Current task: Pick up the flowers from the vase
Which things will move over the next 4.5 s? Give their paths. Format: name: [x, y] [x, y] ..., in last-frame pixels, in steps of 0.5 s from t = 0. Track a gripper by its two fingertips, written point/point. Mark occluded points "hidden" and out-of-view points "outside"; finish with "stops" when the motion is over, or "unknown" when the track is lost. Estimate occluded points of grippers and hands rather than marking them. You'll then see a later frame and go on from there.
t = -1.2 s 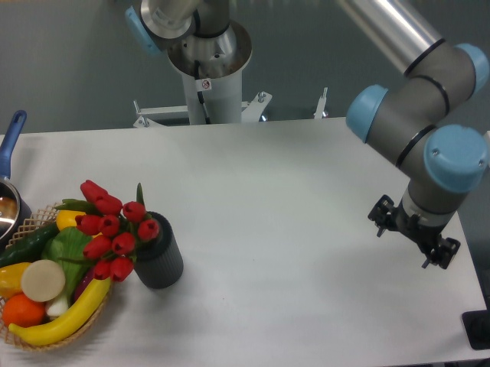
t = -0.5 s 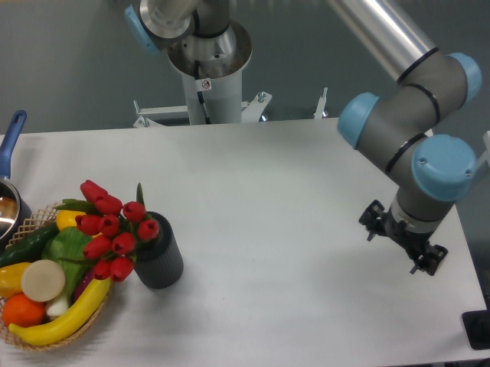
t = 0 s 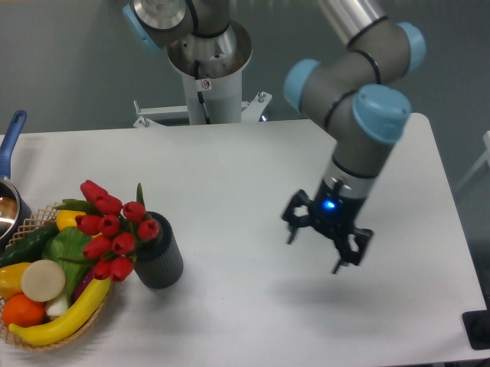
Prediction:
red tulip bouquet: [113, 231] [113, 231] [113, 231] [113, 231] [112, 233] [110, 227] [113, 207] [164, 207] [229, 213] [294, 219]
gripper: [338, 268]/[296, 241] [219, 260]/[185, 224] [183, 230]/[151, 193] [151, 247]/[124, 207] [131, 231]/[131, 231] [133, 226]/[133, 226] [126, 207]/[126, 207] [141, 193]/[141, 193] [185, 176]/[185, 176] [296, 216]/[296, 216]

